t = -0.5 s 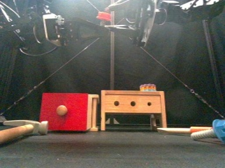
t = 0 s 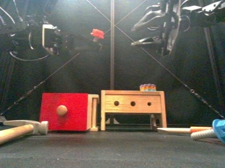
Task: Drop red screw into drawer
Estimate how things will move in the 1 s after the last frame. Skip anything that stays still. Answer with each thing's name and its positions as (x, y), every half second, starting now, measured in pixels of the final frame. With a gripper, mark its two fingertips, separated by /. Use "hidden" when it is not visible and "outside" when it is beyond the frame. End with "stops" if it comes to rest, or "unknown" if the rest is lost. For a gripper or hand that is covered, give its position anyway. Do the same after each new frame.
red screw: (97, 36) (77, 74) hidden
left gripper: (100, 45)/(101, 48) (76, 84)/(77, 84) (69, 106)/(75, 102)
right gripper: (131, 30)/(131, 44) (133, 60)/(135, 71) (131, 65)/(134, 75)

